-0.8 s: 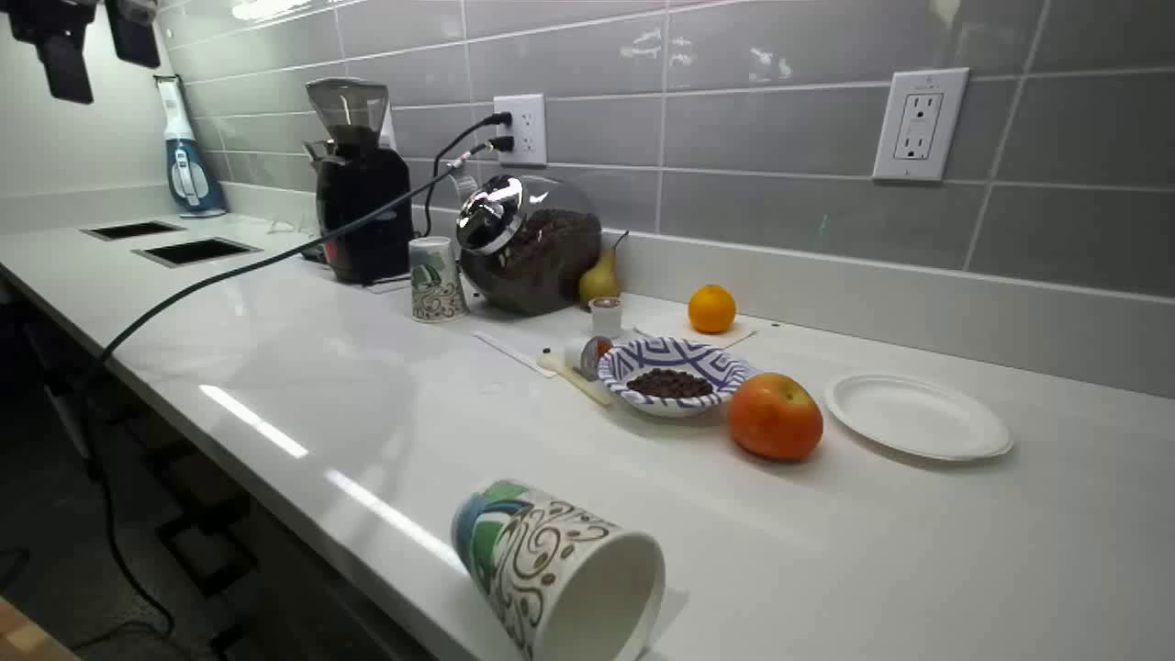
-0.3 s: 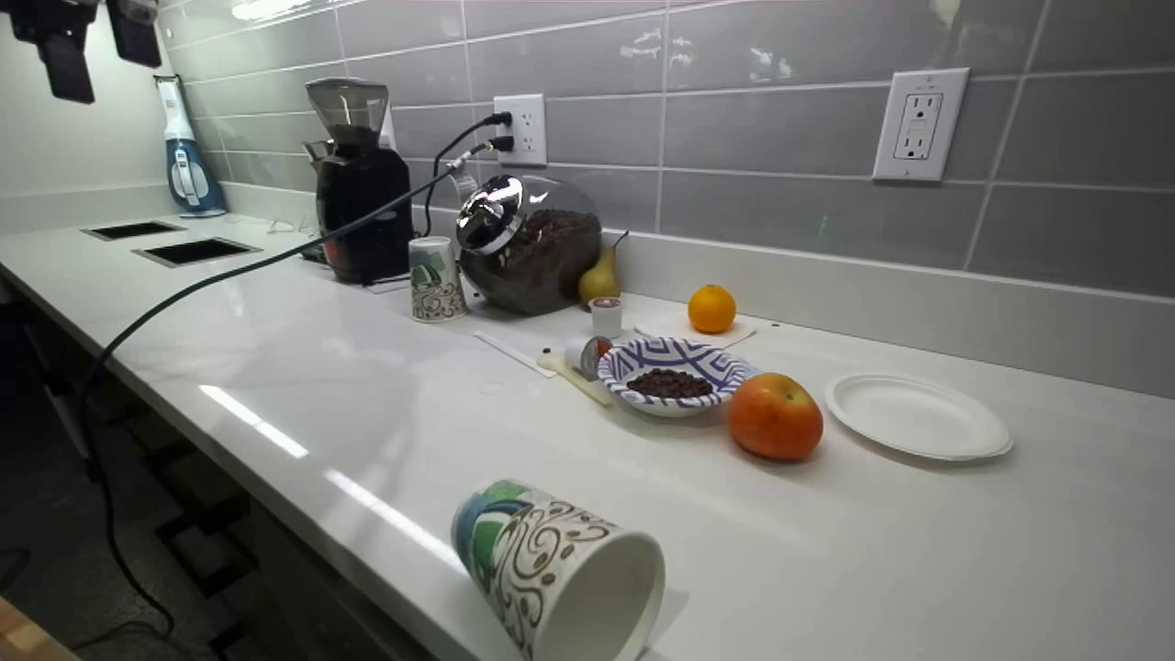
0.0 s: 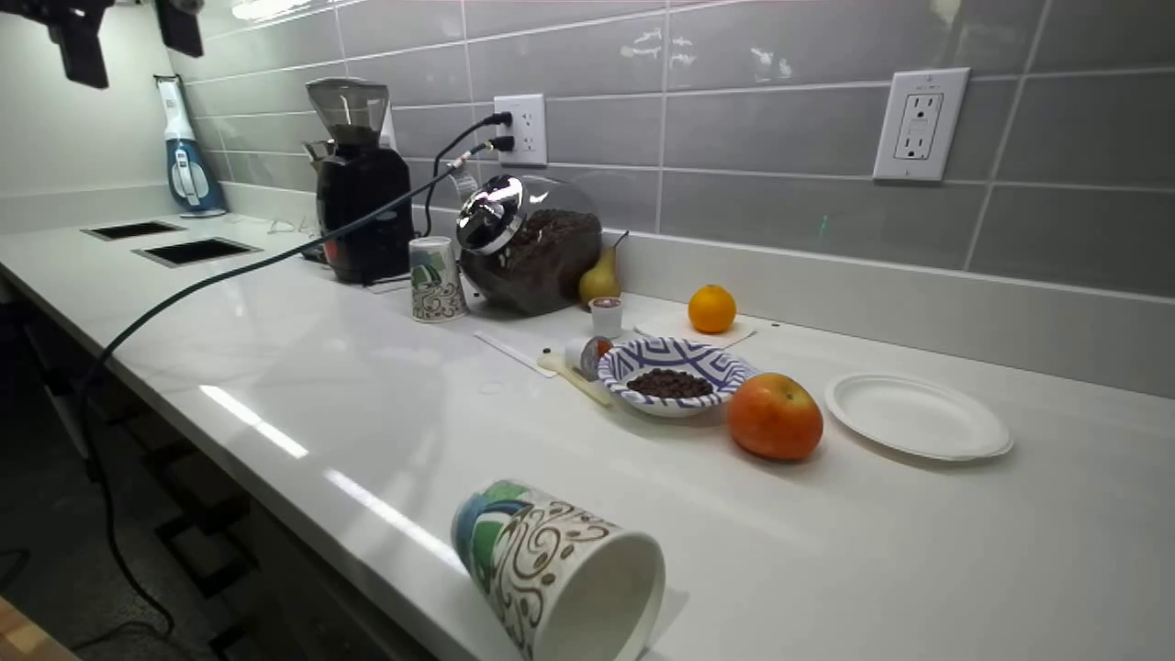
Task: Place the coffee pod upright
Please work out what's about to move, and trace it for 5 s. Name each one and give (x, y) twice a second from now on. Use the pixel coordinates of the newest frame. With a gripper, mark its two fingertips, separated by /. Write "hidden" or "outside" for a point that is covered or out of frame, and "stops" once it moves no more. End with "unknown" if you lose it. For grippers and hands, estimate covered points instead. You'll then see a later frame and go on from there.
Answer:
gripper: (186, 49)/(101, 83) (427, 19)/(313, 68) (543, 52)/(447, 105) (554, 130)/(460, 160) (574, 192)/(490, 225) (575, 209)/(496, 242) (595, 269)/(529, 304) (604, 307)/(545, 344) (612, 309)/(559, 347) stops

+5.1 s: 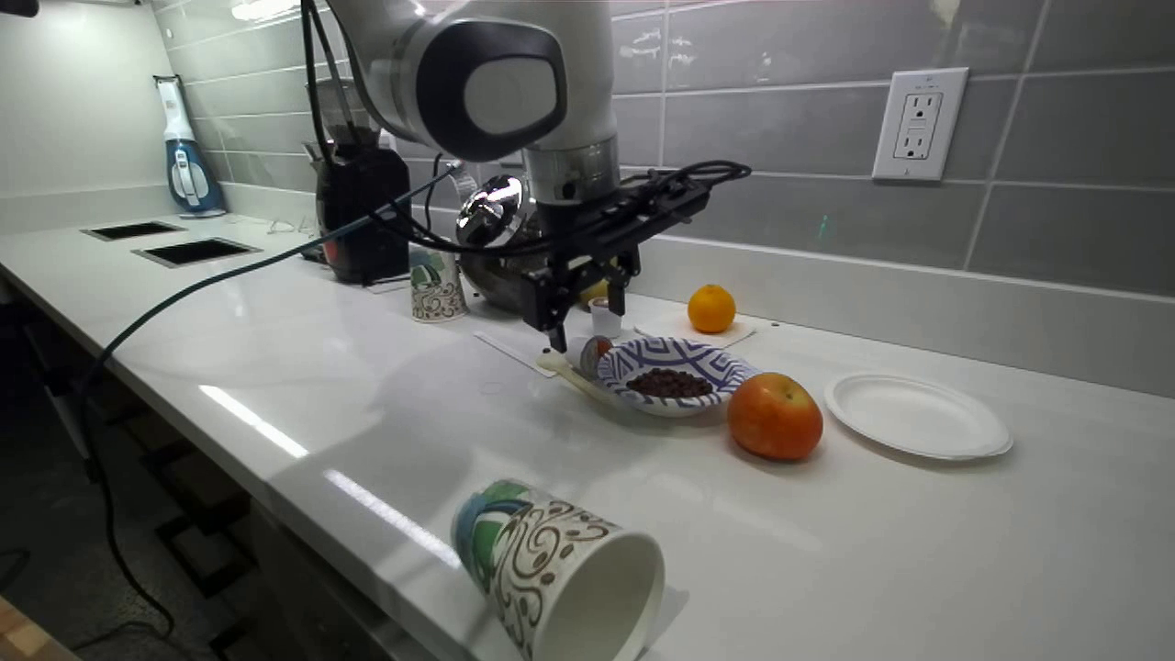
white coffee pod with orange lid: (589, 358) (589, 358) (591, 356) (603, 340) (605, 323) (594, 304) (591, 294) (600, 313) (596, 332) (587, 336) (587, 336)
gripper: (616, 314)/(562, 348) (622, 339)/(577, 367) (607, 357)/(583, 371) (611, 357)/(592, 372) (605, 326)/(591, 342) (586, 309)/(576, 324) (607, 294)/(600, 307) (616, 315)/(613, 328) (603, 321)/(596, 345) (562, 309)/(547, 341) (516, 256)/(478, 294)

